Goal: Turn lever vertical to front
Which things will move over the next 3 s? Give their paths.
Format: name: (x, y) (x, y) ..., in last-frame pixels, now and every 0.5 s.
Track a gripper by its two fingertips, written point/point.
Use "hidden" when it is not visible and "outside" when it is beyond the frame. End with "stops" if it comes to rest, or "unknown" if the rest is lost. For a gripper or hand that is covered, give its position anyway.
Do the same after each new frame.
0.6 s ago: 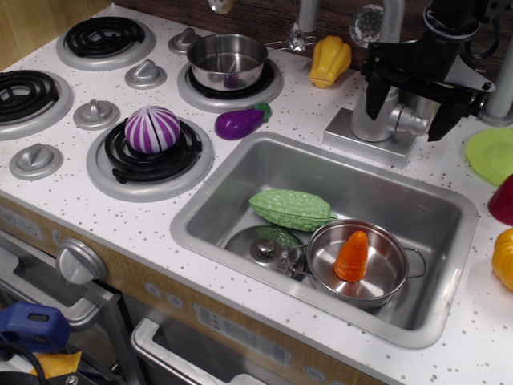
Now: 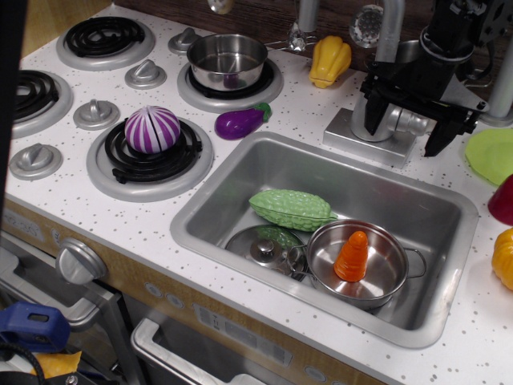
silver faucet lever: (421, 107) (421, 107) (421, 107) (421, 107) (420, 108) (418, 112) (416, 117)
black gripper: (371, 135)/(428, 156) (379, 116)/(435, 139) (388, 97)/(441, 121) (398, 93)/(444, 113) (405, 101)/(441, 113) (403, 111)/(436, 120) (401, 122)/(433, 130)

